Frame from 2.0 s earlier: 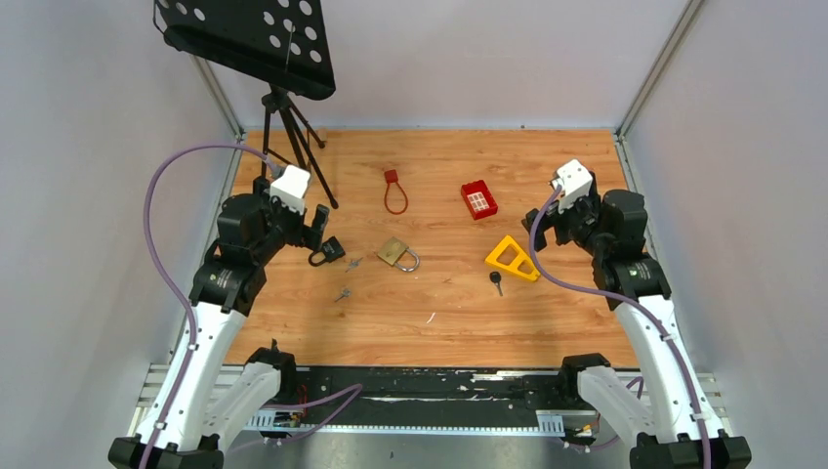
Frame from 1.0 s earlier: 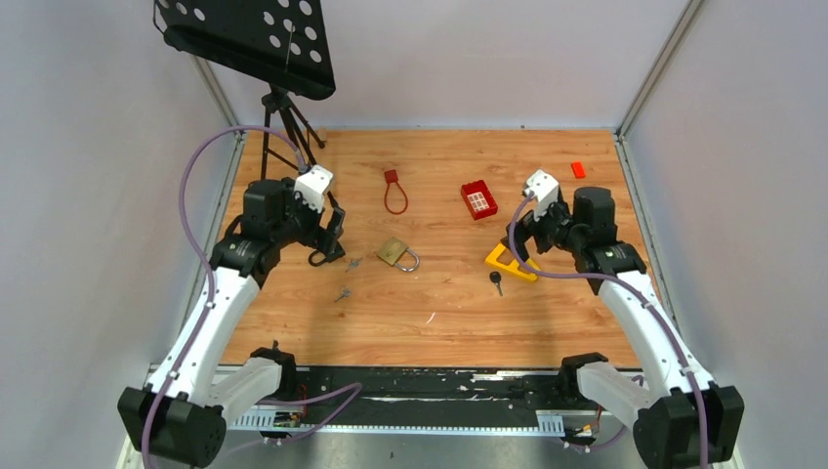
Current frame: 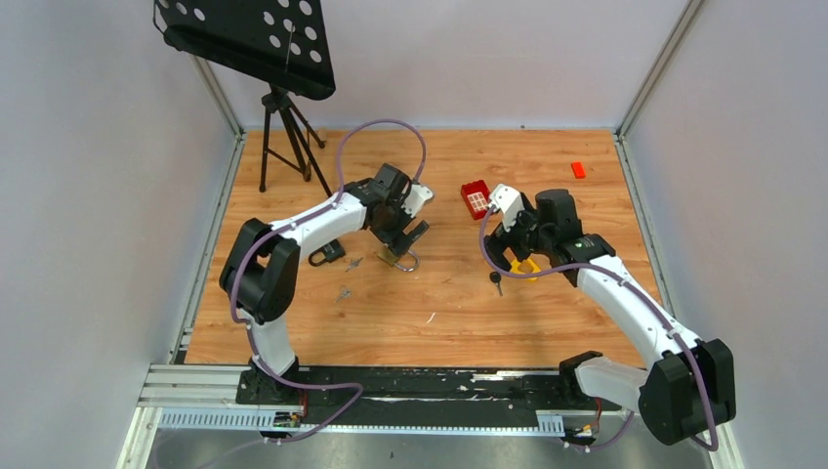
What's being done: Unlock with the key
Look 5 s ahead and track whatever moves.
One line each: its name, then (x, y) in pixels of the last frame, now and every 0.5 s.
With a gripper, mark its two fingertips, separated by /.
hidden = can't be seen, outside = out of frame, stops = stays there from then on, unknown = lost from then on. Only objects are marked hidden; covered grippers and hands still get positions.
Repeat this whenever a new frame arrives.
brass padlock: (397, 254) (397, 254) (397, 254) (397, 254) (400, 257) (402, 259) (402, 259) (399, 254) (390, 244) stops
robot's left gripper: (384, 230)/(405, 252) (393, 245)/(412, 268) (394, 241)/(412, 267) (389, 232)/(408, 258) (399, 240)/(416, 268) (400, 239)/(415, 268) (406, 254)/(417, 279) (390, 241)/(403, 266) (336, 217)/(359, 241) (321, 235)/(343, 255) (321, 249)/(335, 265)

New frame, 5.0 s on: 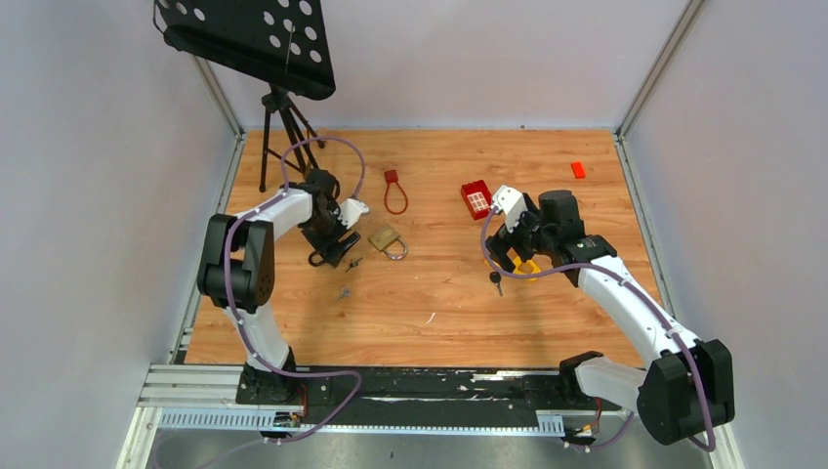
black padlock: (327, 251) (337, 251) (389, 288) (405, 298) stops
robot's left gripper: (321, 248)/(336, 265) (336, 246)/(347, 260) (397, 278)/(400, 297) (404, 279)/(408, 311) (383, 243)/(395, 276) (378, 248)/(391, 281) (377, 247)/(390, 279) stops
robot's right gripper: (491, 255)/(514, 227) (491, 256)/(513, 228) (496, 254)/(520, 227) (502, 251)/(528, 226) (489, 284)/(507, 258) (487, 306)/(500, 284) (487, 297)/(498, 279) (487, 292)/(496, 276) (487, 291)/(492, 277) (489, 285)/(492, 273) (488, 281)/(492, 273)

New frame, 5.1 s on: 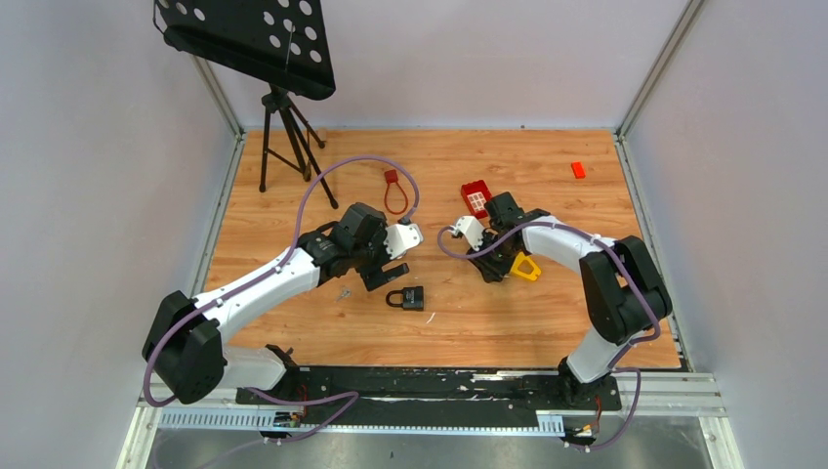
robot's left gripper: (372, 243)/(386, 275) (365, 240)/(382, 270) (391, 233)/(407, 256) (434, 250)/(440, 251) (442, 249)/(447, 247) (422, 253)/(433, 255) (409, 249)/(422, 256) (408, 250)/(421, 257) (408, 249)/(421, 256) (407, 248)/(419, 255) (415, 247)/(428, 252)
robot's right gripper: (487, 280)/(491, 272) (484, 277)/(488, 270) (467, 268)/(471, 260) (451, 256)/(454, 248) (451, 254)/(452, 251) (462, 265)/(471, 249) (465, 260)/(476, 244) (469, 262)/(478, 251) (472, 259)/(477, 254) (471, 255)/(477, 249) (463, 255)/(466, 251)

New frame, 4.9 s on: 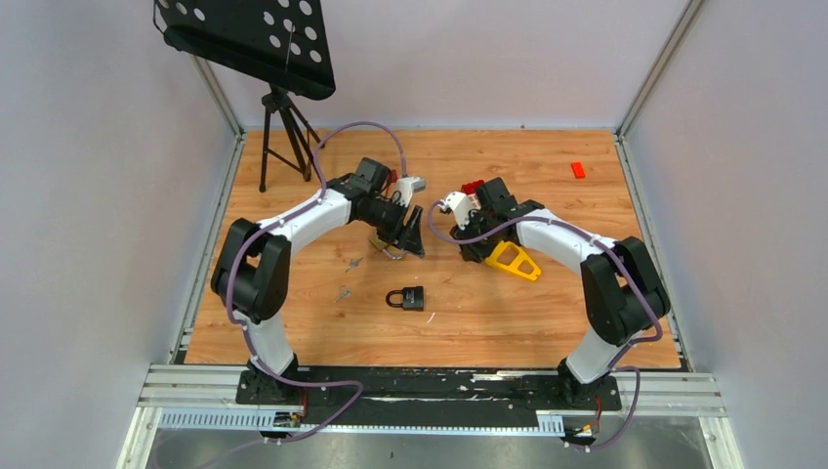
black-headed key: hidden hidden hidden hidden (445, 236) (448, 246) (452, 251) hidden hidden hidden hidden
robot's left gripper: (410, 248)/(423, 254) (424, 247)/(436, 248) (403, 238)/(419, 242) (380, 244)/(397, 247) (380, 243)/(396, 247) (388, 243)/(403, 245) (407, 241)/(421, 239) (407, 245)/(421, 244) (414, 245)/(428, 244) (429, 245)/(438, 244) (433, 247)/(440, 246)
robot's right gripper: (465, 258)/(469, 252) (462, 253)/(467, 246) (442, 242)/(452, 231) (435, 236)/(445, 224) (435, 233)/(441, 226) (438, 246)/(443, 240) (437, 251)/(440, 245) (442, 256)/(449, 245) (448, 253)/(450, 250) stops

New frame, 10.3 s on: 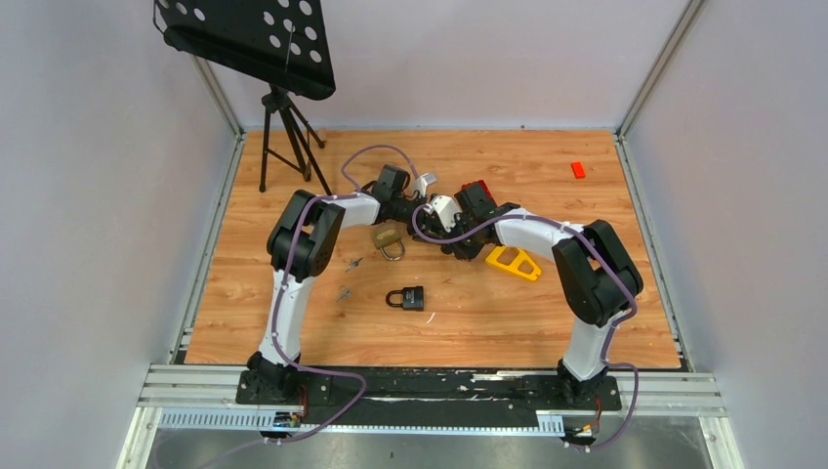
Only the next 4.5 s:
robot's left gripper: (444, 243)/(453, 240) (444, 246)/(451, 245) (443, 250)/(449, 249) (443, 251)/(450, 249) (443, 254)/(449, 252) (448, 269)/(452, 266) (442, 267)/(449, 264) (436, 262)/(445, 259) (442, 265)/(451, 262) (443, 264)/(452, 261)

